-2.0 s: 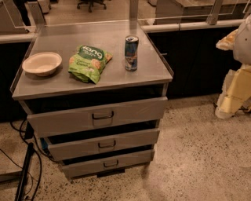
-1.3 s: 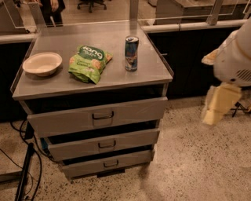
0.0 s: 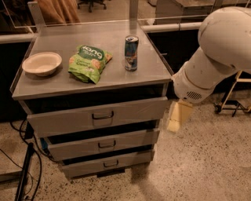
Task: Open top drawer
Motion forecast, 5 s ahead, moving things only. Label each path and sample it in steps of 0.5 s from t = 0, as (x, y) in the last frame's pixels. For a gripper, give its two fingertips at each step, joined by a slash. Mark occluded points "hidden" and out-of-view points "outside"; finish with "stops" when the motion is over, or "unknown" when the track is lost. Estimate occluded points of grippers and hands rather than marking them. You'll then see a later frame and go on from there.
robot gripper with yellow fingers: (172, 78)/(171, 131) (165, 88)/(163, 138) (160, 93)/(158, 142) (155, 99)/(152, 145) (148, 104)/(144, 145) (146, 102)/(142, 141) (143, 101)/(140, 137) (142, 99)/(138, 134) (140, 98)/(137, 133) (141, 100)/(138, 135) (143, 104)/(140, 140)

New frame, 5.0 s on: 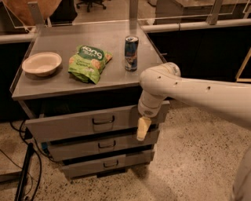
grey drawer with metal handle: (98, 116) (99, 120) (99, 122) (99, 122) (99, 122) (99, 122) (99, 124) (99, 127) stops
robot gripper with yellow fingers: (143, 104)/(140, 140) (151, 110)/(147, 150) (156, 111)/(150, 157) (155, 108)/(149, 152) (152, 108)/(147, 152) (152, 113)/(148, 154) (153, 117)/(150, 158) (156, 120)/(153, 161) (162, 120)/(159, 167) (160, 114)/(157, 162) (157, 115)/(155, 159)

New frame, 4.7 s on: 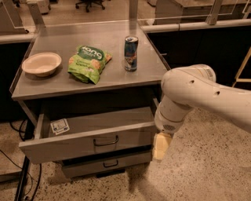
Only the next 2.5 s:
grey drawer with metal handle: (99, 128) (99, 128) (99, 128) (99, 130) (100, 134) (100, 139)
robot gripper with yellow fingers: (159, 112)/(157, 160) (155, 116)/(154, 158) (154, 120)/(154, 158) (156, 124)/(157, 161) (162, 131)/(163, 170) (168, 137)/(169, 178)

